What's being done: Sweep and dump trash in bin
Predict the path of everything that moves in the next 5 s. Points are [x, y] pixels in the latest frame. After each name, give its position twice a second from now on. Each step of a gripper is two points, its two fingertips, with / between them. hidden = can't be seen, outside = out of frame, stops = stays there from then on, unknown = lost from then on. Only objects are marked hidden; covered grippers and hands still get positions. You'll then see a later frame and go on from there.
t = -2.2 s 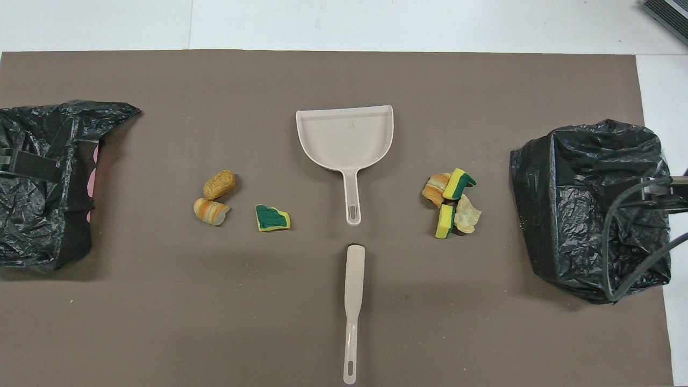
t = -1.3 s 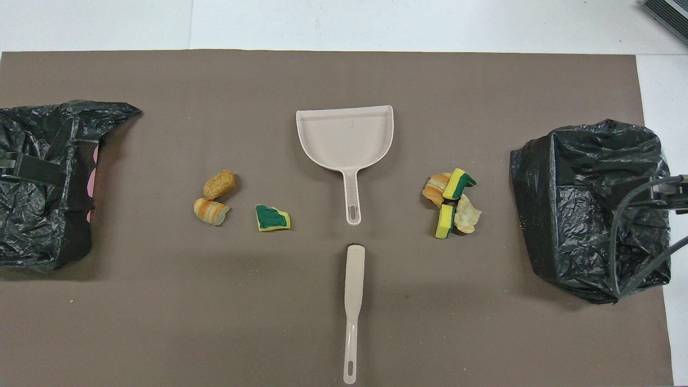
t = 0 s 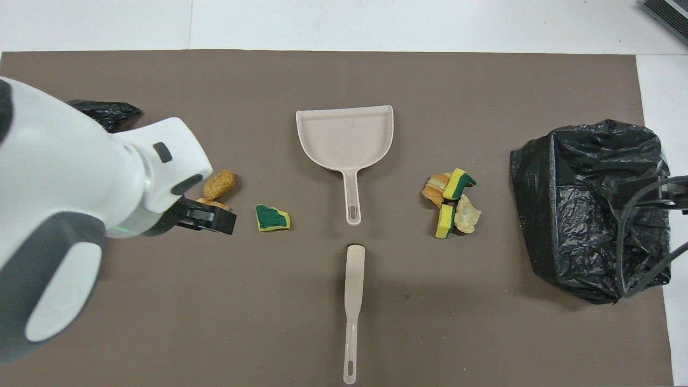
beige hand brush: [353, 311] [353, 311] [353, 311] [353, 311] [353, 311] [353, 311] [353, 311] [353, 311] [349, 309] [320, 284] [258, 237]
robot's left gripper: [219, 223]/[161, 211] [299, 274]/[243, 261] [345, 295]/[293, 285] [364, 318]/[318, 308] [367, 330]/[324, 321] [369, 330]/[326, 322] [372, 333]/[330, 325] [371, 337]/[334, 331] [356, 330]/[345, 328] [330, 308]/[318, 308] [267, 251]/[254, 252]
robot's right gripper: [684, 206]/[619, 201] [684, 207]/[619, 203] [685, 208]/[620, 203] [685, 209]/[620, 204] [685, 209]/[620, 205] [685, 209]/[620, 205] [685, 210]/[620, 205] [686, 210]/[620, 205] [685, 210]/[620, 205] [685, 210]/[620, 205] [626, 187]/[565, 188]

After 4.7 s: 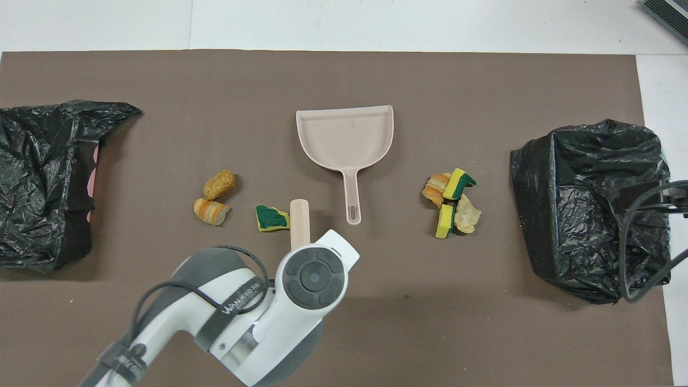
beige dustpan: [346, 145] [346, 145] [346, 145] [346, 145] [344, 146] [333, 149] [333, 161] [343, 194] [343, 225] [343, 232] [340, 233]
beige hand brush: [301, 267] [225, 214] [151, 189] [155, 197] [174, 205] [191, 209] [171, 205] [181, 214] [203, 222] [205, 224] [268, 252]
brown nugget: [219, 185] hidden [219, 185] [219, 185] [221, 185] [228, 185] [228, 185] [229, 185] [233, 185] [234, 186] [296, 209]
orange-striped bread roll: [212, 212] hidden [212, 212] [212, 212] [214, 213] [226, 217] [226, 217] [227, 218] [232, 220] [234, 221] hidden
wedge-shaped yellow-green sponge piece: [272, 218] [272, 218] [272, 218] [272, 218] [272, 218] [272, 218] [272, 218] [280, 227] [302, 253] [299, 263] [301, 267]
robot's left gripper: [306, 285]/[294, 285] [233, 233]/[220, 234] [155, 212]/[143, 211] [136, 221]/[125, 219] [171, 226]/[160, 223] [191, 228]/[181, 226] [164, 225]/[153, 223] [176, 234]/[165, 232] [203, 240]/[192, 238] [207, 242]/[196, 240] [271, 270]/[260, 268]
robot's right gripper: [684, 209]/[619, 205] [542, 173]/[488, 172] [422, 162]/[379, 157] [371, 180]/[331, 179] [362, 189]/[335, 192] [351, 194]/[338, 197] [381, 189]/[371, 199] [392, 220]/[387, 233] [392, 234]/[388, 248] [393, 242]/[389, 255] [385, 251]/[379, 264]

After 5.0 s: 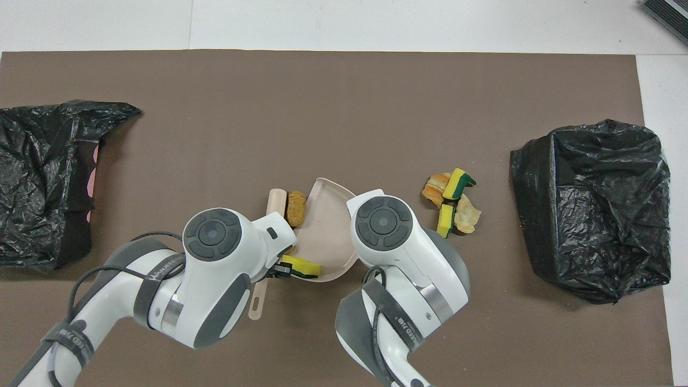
beige dustpan: [340, 233] [335, 233] [331, 234] [368, 209] [497, 208] [629, 227] [659, 230] [657, 229] [661, 227] [663, 233] [646, 248]
beige hand brush: [268, 252] [302, 272] [266, 242] [248, 234] [275, 264] [308, 300] [312, 304] stops
brown nugget: [296, 209] [331, 213] [334, 214] [375, 189] [498, 184] [620, 203] [620, 210] [574, 217] stops
orange-striped bread roll: hidden [339, 245] [338, 245] [374, 222] [499, 222] [630, 240] [648, 241] [619, 237] [592, 232] stops
wedge-shaped yellow-green sponge piece: [301, 267] hidden [356, 224] [399, 201] [532, 197] [662, 211] [668, 206] [630, 192] [621, 194] [598, 204] [579, 207]
robot's left gripper: [271, 270]/[260, 268] [311, 296]/[300, 294] [271, 260]/[260, 260] [251, 250]/[239, 250] [282, 282]/[270, 282] [322, 323]/[310, 324] [322, 317]/[301, 320] [312, 279]/[270, 284] [240, 214]/[196, 218] [161, 189]/[113, 190] [93, 189]/[45, 188]
robot's right gripper: [385, 251]/[379, 264] [384, 252]/[378, 265] [384, 251]/[378, 264] [425, 234]/[418, 247] [575, 238]/[567, 253] outside outside outside outside outside outside

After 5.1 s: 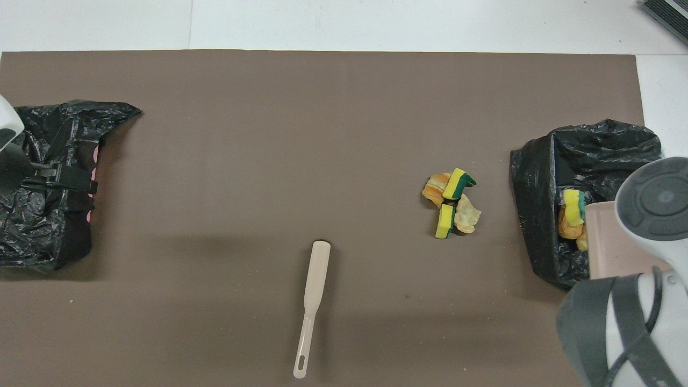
beige dustpan: [639, 254] [535, 252] [445, 197] [368, 157] [319, 130] [314, 132] stops
beige hand brush: [312, 307] [312, 307] [312, 307] [312, 307] [312, 307] [312, 307] [312, 307] [312, 307] [312, 307] [312, 307] [333, 299]
wedge-shaped yellow-green sponge piece: [574, 206] [510, 205] hidden hidden [507, 211] stops
robot's left gripper: [90, 186]/[40, 185] [66, 183]/[10, 180] [64, 183]/[9, 181] [64, 183]/[8, 181] [64, 183]/[8, 181] [64, 183]/[8, 181] [64, 183]/[8, 181] [64, 183]/[8, 181] [65, 183]/[10, 181] [145, 164]/[93, 155] [235, 153]/[191, 142]
robot's right gripper: outside [613, 278]/[602, 296] [493, 244]/[477, 254] [371, 207]/[355, 207] [322, 178]/[308, 176] [316, 179]/[302, 178] [333, 177]/[294, 174] [335, 244]/[288, 244] [328, 323]/[285, 323] [325, 337]/[292, 334] [315, 327]/[304, 325]

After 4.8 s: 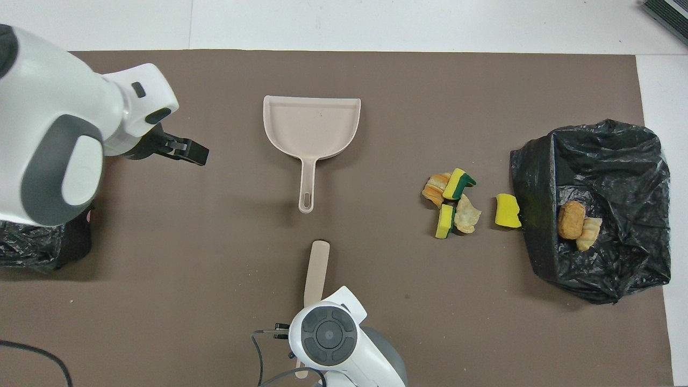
beige dustpan: [311, 135] [311, 135] [311, 135] [311, 135] [311, 135] [303, 132] [274, 139] [261, 166] [281, 186] [306, 200] [307, 201]
beige hand brush: [312, 307] [362, 289] [466, 263] [515, 256] [500, 248] [450, 241] [488, 231] [501, 239] [454, 234] [388, 235] [375, 231]
wedge-shaped yellow-green sponge piece: [507, 211] [507, 211] [507, 211] [506, 211] hidden [447, 199] [443, 192] [442, 191] [426, 188] [358, 173] [338, 173]
notched yellow-green sponge piece: [459, 184] [459, 184] [459, 184] [459, 184] [459, 184] [419, 176] [416, 174] [416, 174] [410, 170] [362, 149] [335, 128]
narrow yellow-green sponge piece: [445, 220] [445, 220] [445, 220] [445, 220] [445, 220] [397, 209] [389, 207] [389, 207] [389, 207] [364, 236] [337, 236]
orange and tan pastry piece: [436, 188] [436, 188] [436, 188] [436, 188] [436, 188] [401, 175] [396, 173] [396, 173] [391, 172] hidden [354, 151]
pale crumpled food scrap: [467, 215] [467, 215] [467, 215] [467, 215] [466, 215] [418, 209] [414, 208] [415, 209] [410, 209] [360, 219] [332, 212]
robot's left gripper: [199, 157]/[153, 146] [275, 149]/[233, 141] [309, 157]/[267, 151] [322, 173]/[284, 168] [317, 181]/[296, 179] [304, 179]/[291, 178] [247, 182]/[234, 177] [207, 195]/[199, 184] [217, 192]/[216, 179] [247, 208]/[246, 195] [250, 212]/[249, 199]
robot's right gripper: [314, 335]/[300, 333] [351, 318]/[339, 315] [478, 290]/[465, 290] [540, 279]/[527, 280] [516, 270]/[504, 271] [457, 265]/[445, 267] [502, 253]/[490, 256] [515, 261]/[503, 264] [465, 257]/[454, 259] [400, 260]/[390, 262] [362, 264]/[351, 266]

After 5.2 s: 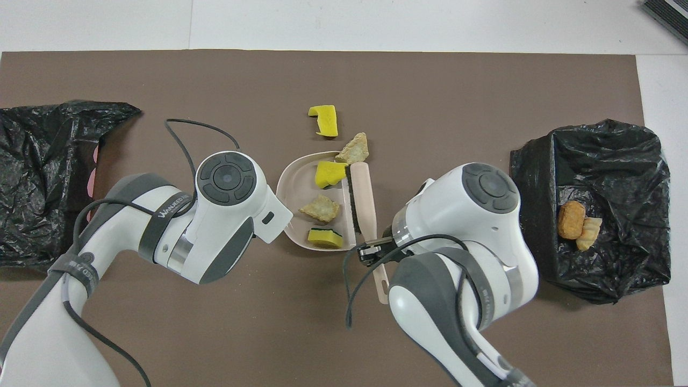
beige dustpan: [307, 202] [303, 201] [284, 186] [282, 182] [289, 186] [301, 196] [317, 212] [301, 204] [293, 198] [286, 192] [282, 190]
beige hand brush: [369, 229] [416, 182] [393, 181] [376, 190] [386, 180] [396, 149] [386, 151] [385, 188] [384, 176] [391, 147] [382, 190]
wedge-shaped yellow-green sponge piece: [330, 173] [321, 173] [294, 157] [291, 154] [301, 157] [318, 167] [334, 183] [313, 175] [304, 169] [296, 163] [290, 162]
notched yellow-green sponge piece: [324, 119] [324, 119] [324, 119] [324, 119] [324, 119] [324, 119] [326, 122] [339, 139] [339, 142] [339, 143] [329, 157]
narrow yellow-green sponge piece: [326, 236] [324, 234] [308, 216] [303, 212] [300, 217] [308, 228] [320, 243] [308, 236] [302, 229] [296, 224] [294, 223]
orange and tan pastry piece: [354, 151] [349, 149] [342, 149] [334, 148] [336, 150] [350, 151] [362, 158] [354, 195] [349, 195] stops
pale crumpled food scrap: [320, 209] [315, 207] [295, 192] [292, 189] [298, 193] [312, 204] [326, 219] [311, 212] [304, 204] [297, 199] [291, 198]
robot's left gripper: [250, 213]/[249, 199] [247, 217]/[244, 204] [228, 213]/[223, 200] [226, 210]/[220, 198] [231, 208]/[227, 195] [245, 213]/[243, 199] [259, 224]/[257, 211] [244, 226]/[240, 213] [239, 226]/[235, 213] [230, 220]/[224, 207] [227, 220]/[222, 208]
robot's right gripper: [380, 260]/[369, 262] [438, 203]/[429, 210] [410, 196]/[402, 203] [364, 241]/[356, 248] [391, 222]/[382, 229] [412, 161]/[404, 169] [403, 156]/[397, 165] [403, 203]/[395, 211] [408, 197]/[399, 204] [411, 161]/[404, 169] [399, 203]/[391, 210]

